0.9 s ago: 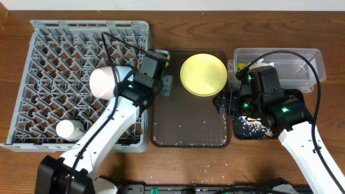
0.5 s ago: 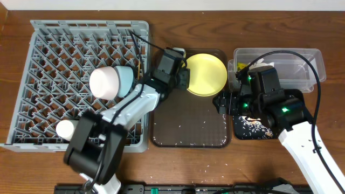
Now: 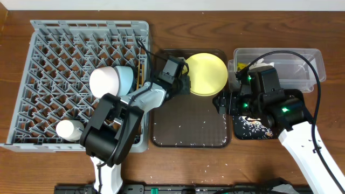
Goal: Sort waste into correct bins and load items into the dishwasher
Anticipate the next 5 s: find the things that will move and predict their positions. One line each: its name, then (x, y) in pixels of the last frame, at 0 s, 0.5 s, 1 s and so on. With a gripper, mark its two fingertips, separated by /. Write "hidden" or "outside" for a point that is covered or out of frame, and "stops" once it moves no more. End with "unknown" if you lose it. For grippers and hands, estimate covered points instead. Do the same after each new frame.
yellow plate: (205, 74) (195, 81) (134, 74) (73, 67) (65, 70) (69, 72) stops
robot's left gripper: (184, 83)/(188, 83) (170, 76)/(170, 76) (89, 73)/(90, 73) (47, 65)/(48, 65) (38, 62)/(39, 62) (46, 61)/(51, 62) (63, 51)/(83, 53) (114, 92)/(143, 95) (122, 94)/(150, 97) stops
robot's right gripper: (214, 100)/(235, 103) (215, 102)/(235, 104) (215, 102)/(237, 104) (215, 100)/(238, 102) (216, 99)/(239, 102) (217, 99)/(240, 101) (218, 100)/(240, 102) (226, 100)/(253, 95) (230, 106)/(258, 102) (242, 109)/(269, 106) (239, 114)/(265, 110)

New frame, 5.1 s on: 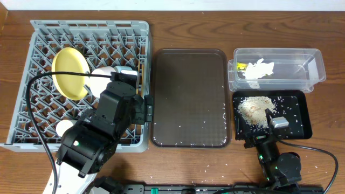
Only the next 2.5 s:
robot's left gripper: (122, 94)/(150, 97) (122, 94)/(150, 97) (90, 86)/(119, 82) (85, 103)/(112, 99) (95, 112)/(120, 109) (95, 112)/(120, 109)

